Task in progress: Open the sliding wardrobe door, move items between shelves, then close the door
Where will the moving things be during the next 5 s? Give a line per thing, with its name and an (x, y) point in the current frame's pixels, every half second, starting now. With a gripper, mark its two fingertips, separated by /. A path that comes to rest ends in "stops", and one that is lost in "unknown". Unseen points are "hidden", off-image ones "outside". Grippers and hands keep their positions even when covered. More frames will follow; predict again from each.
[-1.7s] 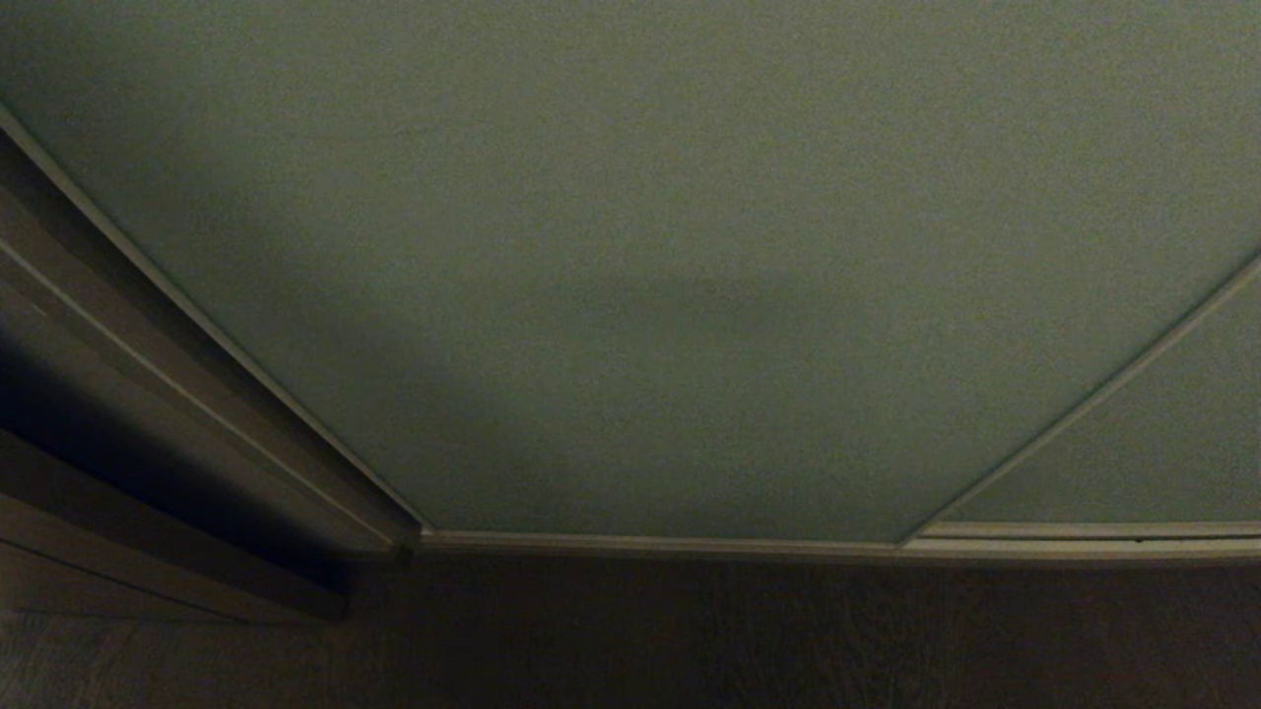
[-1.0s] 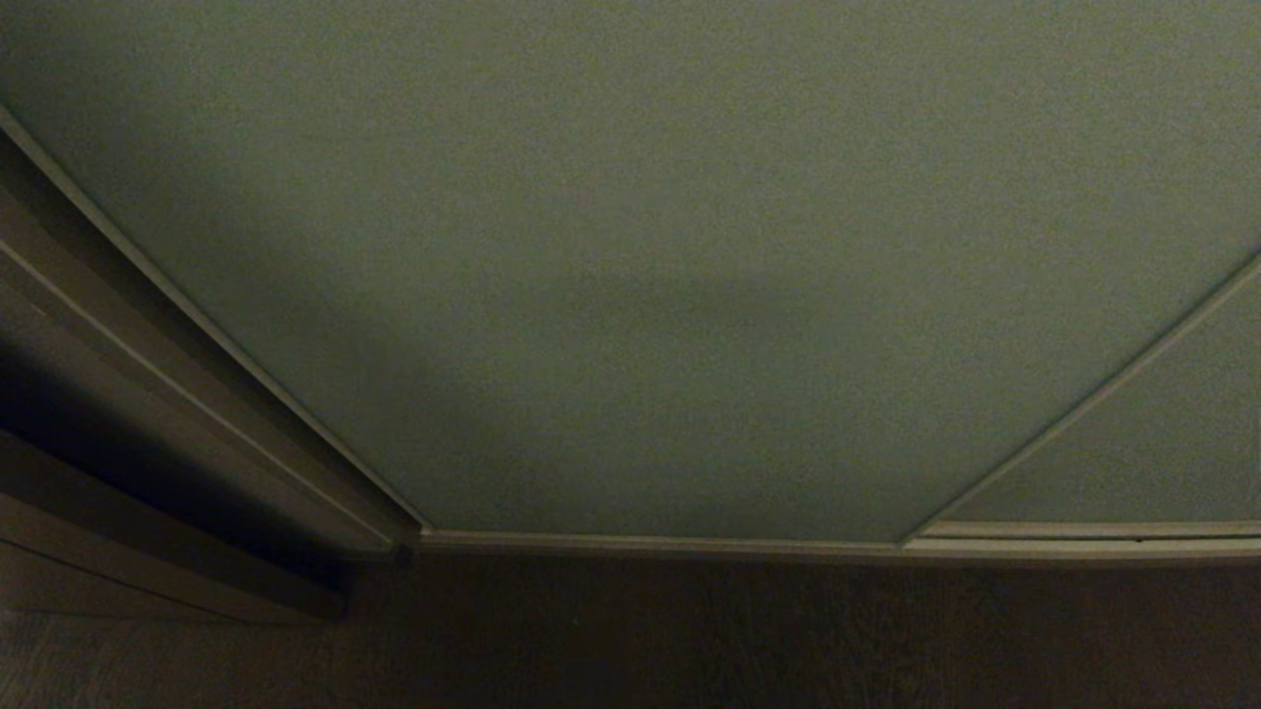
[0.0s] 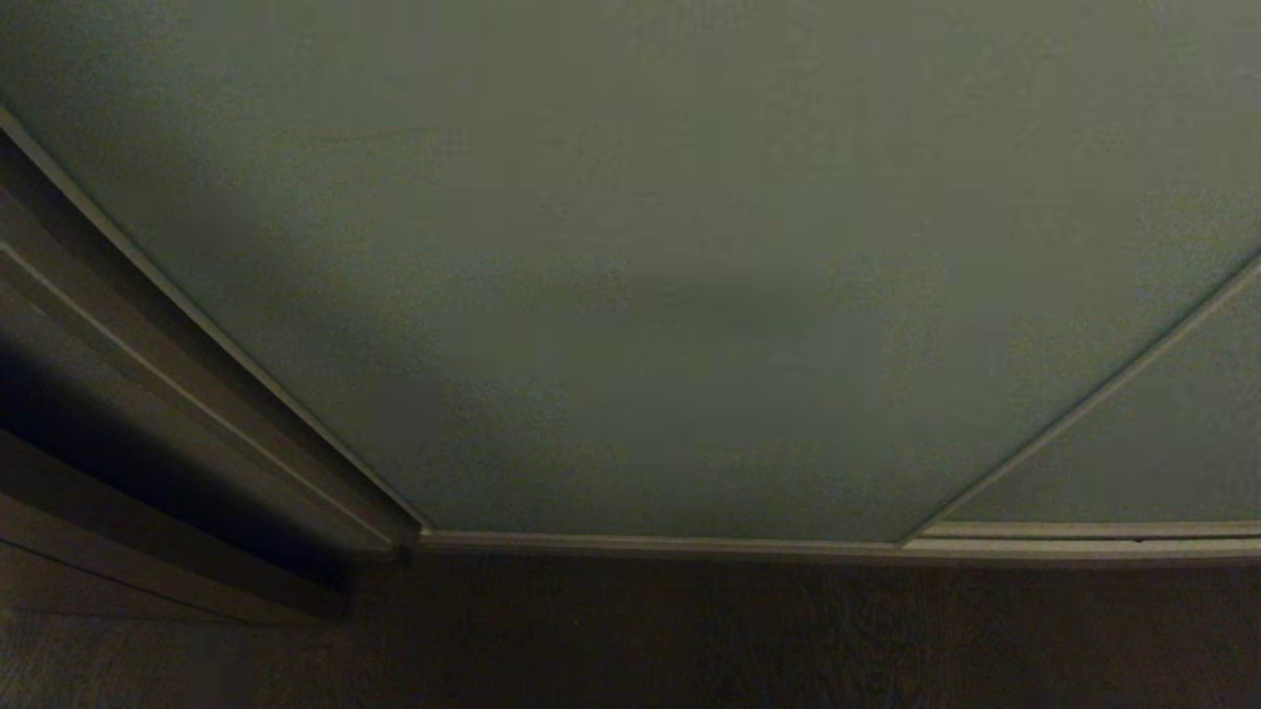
pale green sliding wardrobe door: (650, 232) (650, 232) (650, 232) (650, 232) (656, 232) (670, 233) (701, 237) (729, 239) (746, 241) (765, 244) (821, 251)

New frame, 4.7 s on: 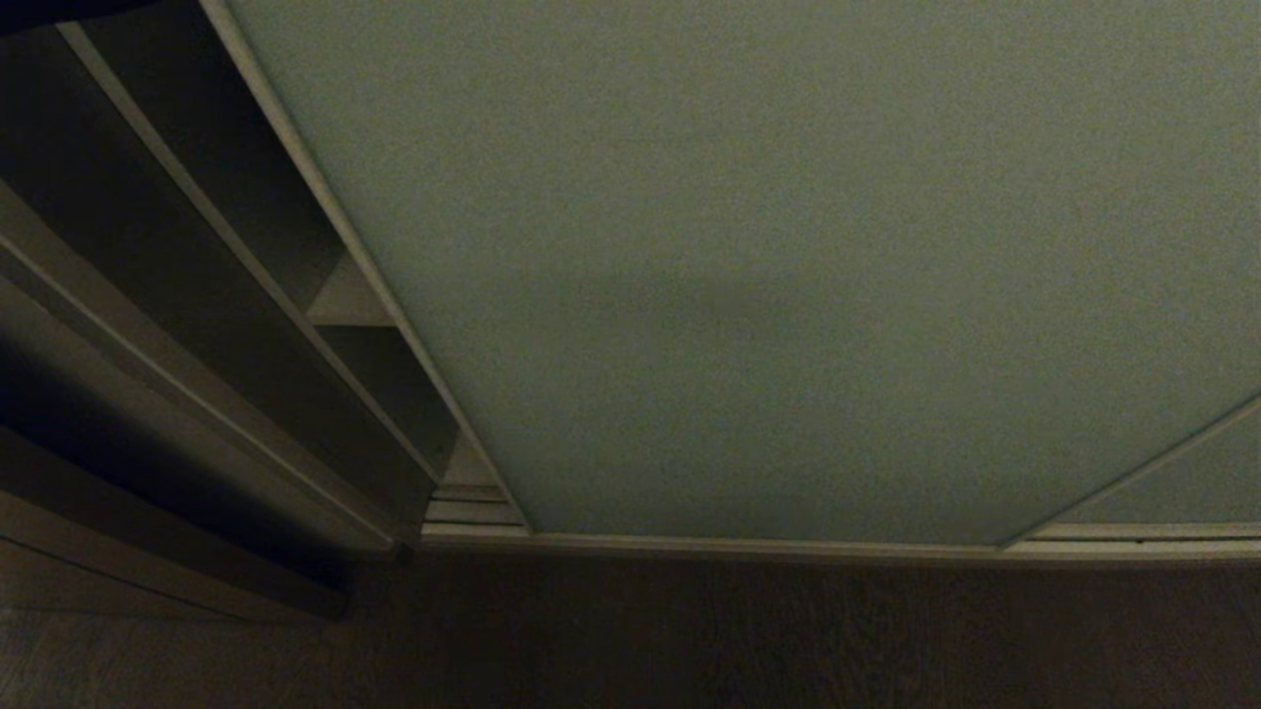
pale green sliding wardrobe door: (778, 246) (858, 255) (918, 263) (965, 270) (997, 277) (1021, 283) (1038, 289) (1056, 297) (1086, 316) (1114, 337) (1127, 350)
robot's left gripper: outside outside outside outside outside (756, 12)/(758, 11) (795, 26)/(798, 26) (895, 66)/(899, 66) (833, 2)/(836, 1) (383, 10)/(385, 9) (34, 204)/(37, 204)

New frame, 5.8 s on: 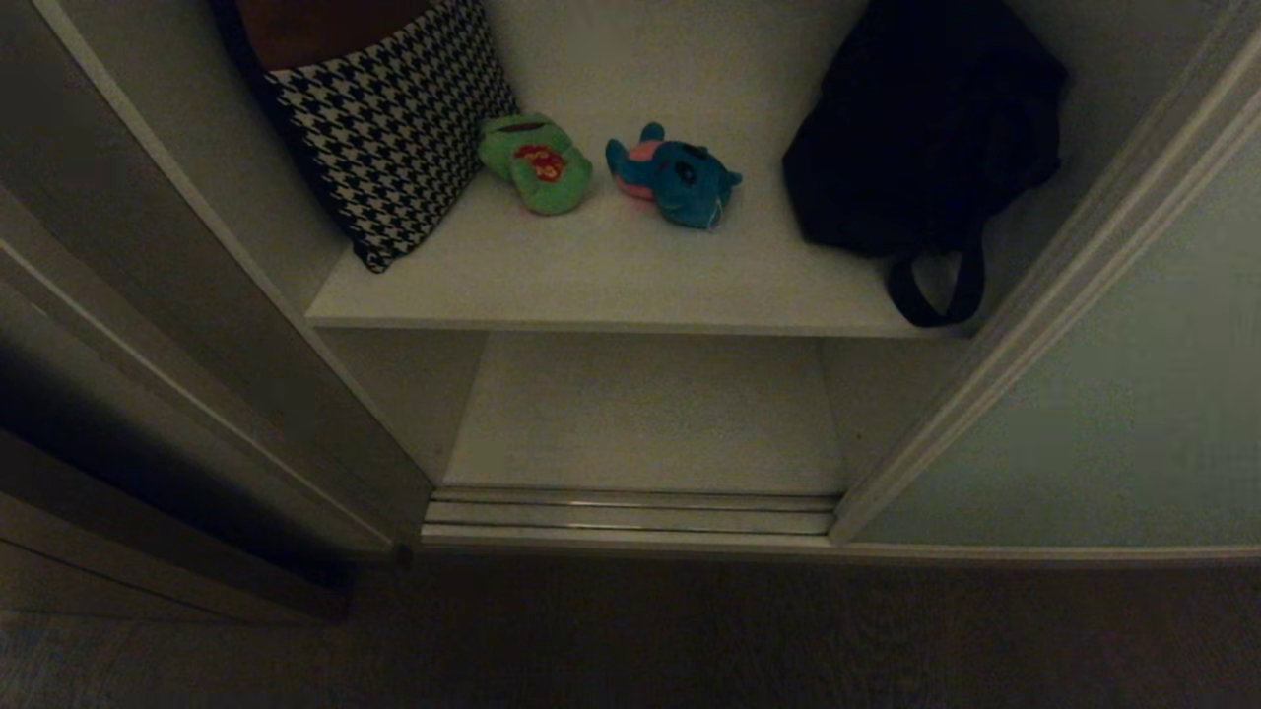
pale green sliding wardrobe door: (1149, 370) (1154, 376) (1155, 376) (1156, 383) (1178, 481) (1182, 496) stops
green frog plush toy: (536, 162) (536, 162) (536, 162) (536, 164) (530, 201) stops
robot's left gripper: outside outside outside outside outside outside outside outside (296, 113)/(317, 112) (431, 178)/(491, 169) (458, 200)/(529, 193)

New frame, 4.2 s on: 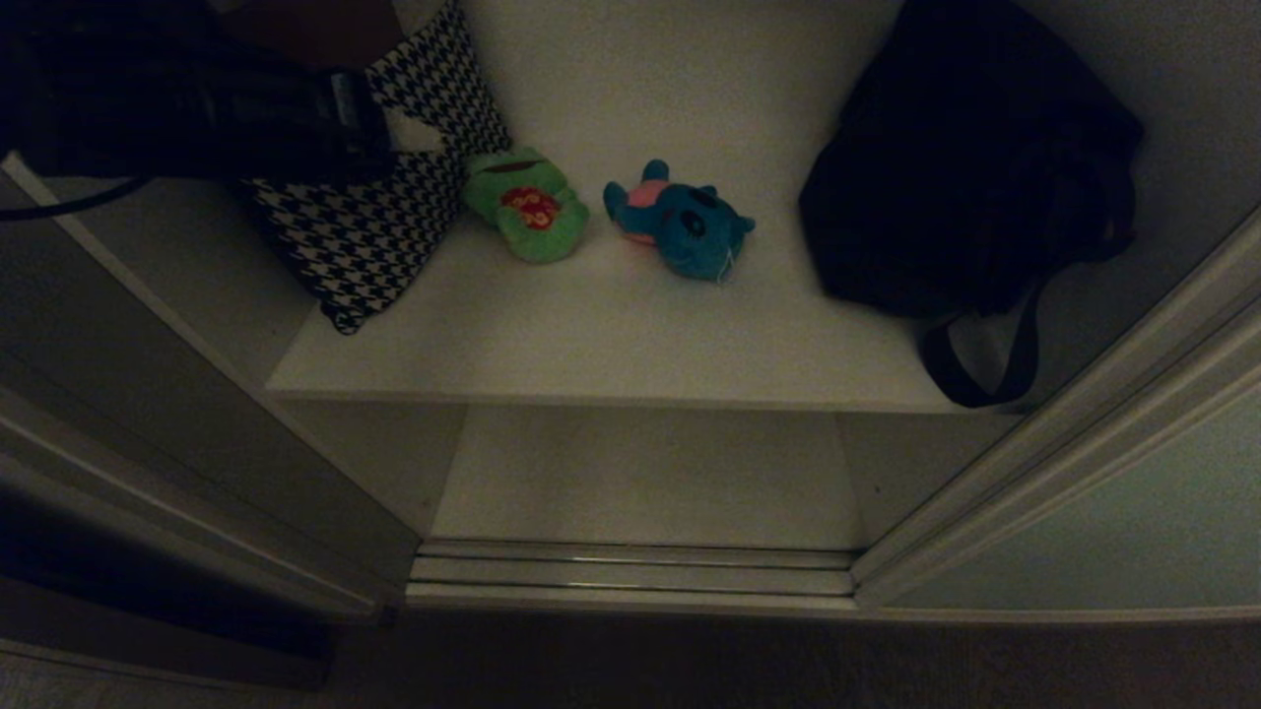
green frog plush toy: (528, 205) (528, 205) (528, 205) (530, 203) (530, 199) (517, 162) (366, 221) (206, 286) (53, 378) (69, 611) (95, 673)
robot's left gripper: (372, 139)/(415, 134) (440, 179)/(508, 170) (467, 217)/(540, 210) (480, 220)/(552, 213) (518, 217)/(531, 215) (507, 178)/(515, 176) (449, 133)/(460, 131) (175, 172)/(190, 172) outside outside outside

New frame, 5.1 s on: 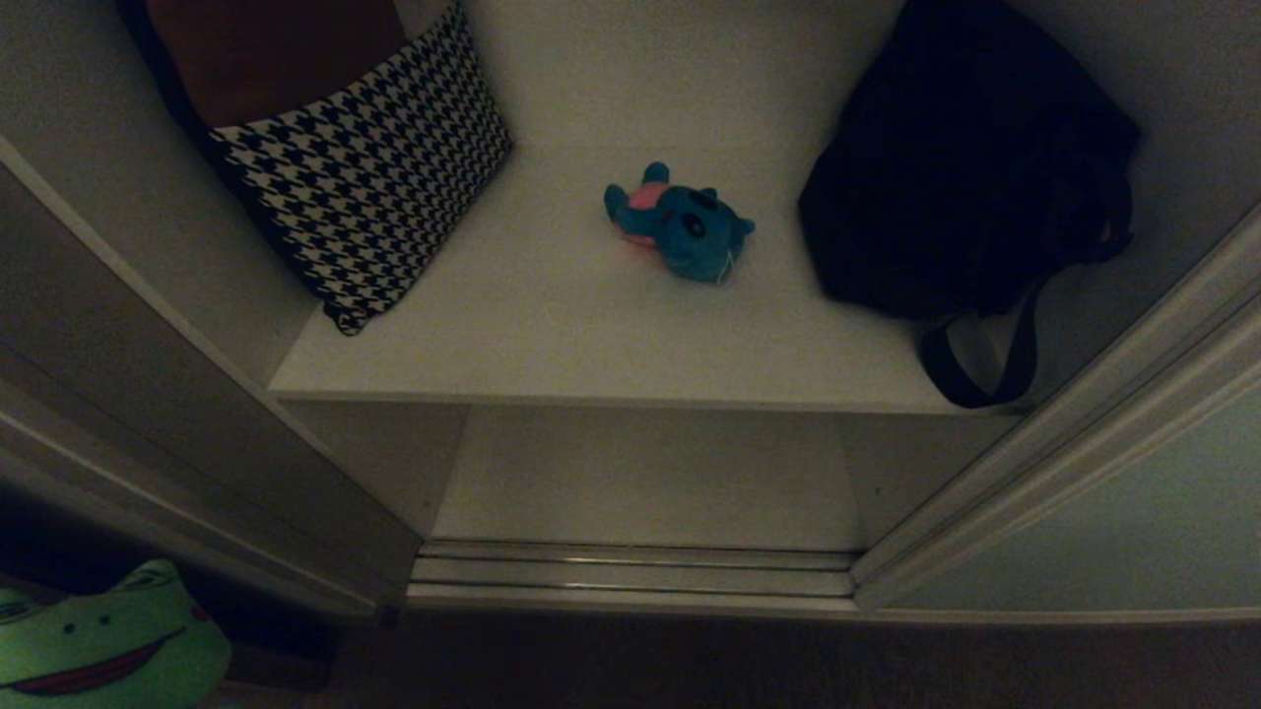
pale green sliding wardrobe door: (1182, 496) (1174, 461) (1154, 386) (1142, 355) (1142, 342) (1152, 344) (1166, 358) (1170, 365) (1172, 370) stops
green frog plush toy: (98, 679) (98, 676) (98, 676) (96, 678) (93, 680) (91, 681) (91, 683) (96, 675) (101, 665) (116, 653) (321, 601)
robot's left gripper: outside outside outside outside outside outside outside outside outside outside (274, 636)/(285, 639)

